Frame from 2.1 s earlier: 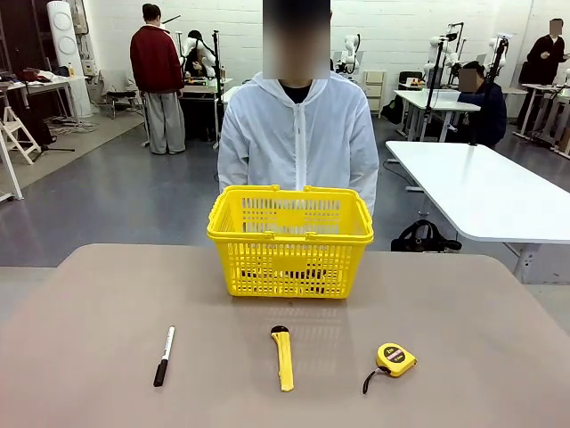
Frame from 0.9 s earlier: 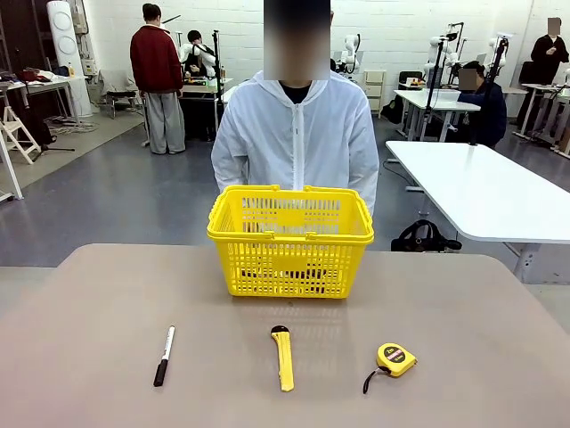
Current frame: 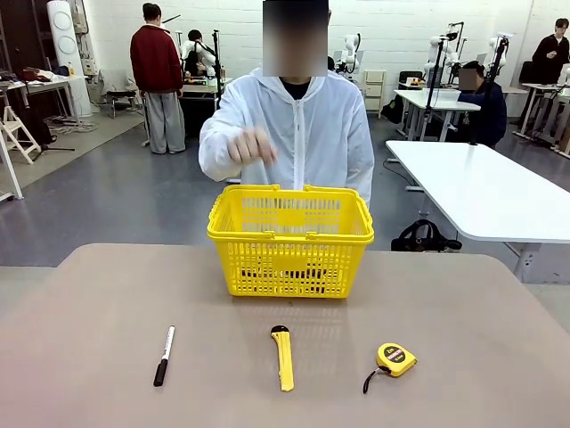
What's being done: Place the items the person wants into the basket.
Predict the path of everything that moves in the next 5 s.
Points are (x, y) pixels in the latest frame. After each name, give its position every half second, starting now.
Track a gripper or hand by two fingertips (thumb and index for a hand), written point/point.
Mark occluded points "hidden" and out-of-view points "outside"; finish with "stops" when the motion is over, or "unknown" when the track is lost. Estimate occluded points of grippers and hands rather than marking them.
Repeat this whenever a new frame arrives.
person's hand: (273, 156)/(270, 164) (278, 233)/(286, 252) (272, 252)/(281, 275) (266, 248)/(275, 271) (266, 248)/(277, 270) (269, 250)/(279, 273) (271, 252)/(280, 276) (274, 255)/(283, 281) (275, 256)/(285, 282) (273, 251)/(283, 275) (266, 218)/(275, 237)
robot's left gripper: outside outside outside outside (32, 159)/(18, 133) (211, 256)/(170, 226) (273, 298)/(226, 283) (279, 291)/(233, 282) (282, 293)/(236, 285) (297, 334)/(250, 330) (303, 349)/(258, 348)

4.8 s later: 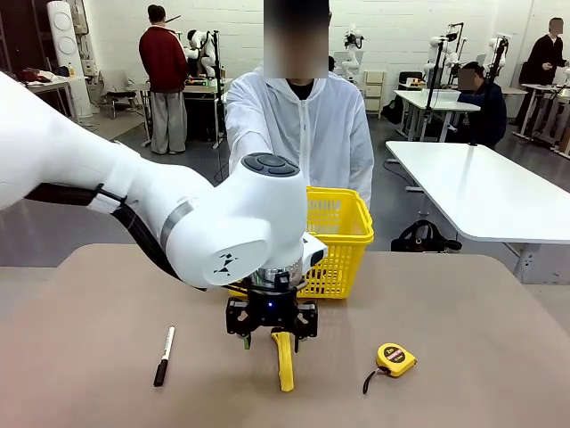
yellow utility knife: (283, 358) (283, 358) (283, 358) (283, 358) (283, 358) (283, 358) (283, 358) (286, 358) (289, 358) (278, 316) (270, 269)
person's hand: (272, 245)/(281, 269) (258, 178)/(264, 190) (208, 204)/(203, 215) outside outside outside outside outside outside outside outside
robot's left gripper: (297, 347)/(251, 345) (313, 350)/(269, 349) (314, 356)/(271, 353) (313, 361)/(270, 358) (312, 364)/(270, 362) (313, 368)/(270, 366) (294, 373)/(284, 372) (298, 371)/(282, 371) (296, 371)/(283, 371) (293, 343)/(277, 342) (270, 258)/(257, 253)

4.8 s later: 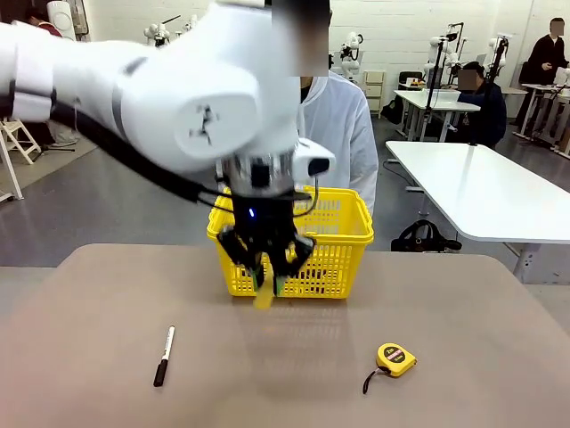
yellow utility knife: (269, 280) (272, 253) (275, 226) (278, 210) (282, 213) (283, 214) (283, 216) (283, 225) (287, 244) (286, 277) (286, 277)
robot's left gripper: (278, 291)/(263, 287) (265, 232)/(255, 227) (272, 220)/(264, 214) (275, 218)/(267, 213) (277, 222)/(270, 216) (278, 223)/(274, 217) (276, 225)/(272, 219) (276, 234)/(272, 228) (285, 246)/(275, 234) (286, 246)/(274, 232) (288, 245)/(272, 226)

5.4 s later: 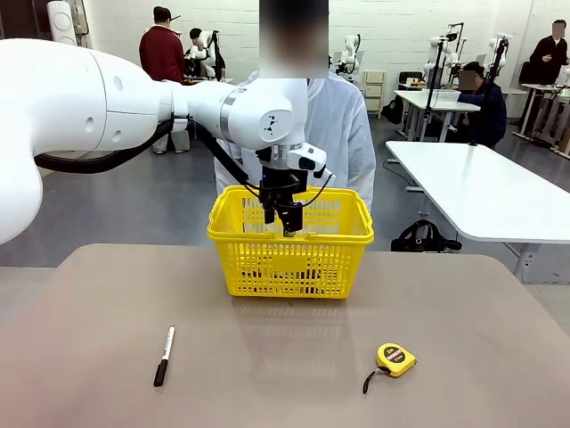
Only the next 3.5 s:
robot's left gripper: (288, 244)/(271, 225) (277, 191)/(254, 174) (192, 177)/(159, 161) (119, 223)/(86, 205) (118, 222)/(86, 204) (103, 211)/(75, 195) outside outside

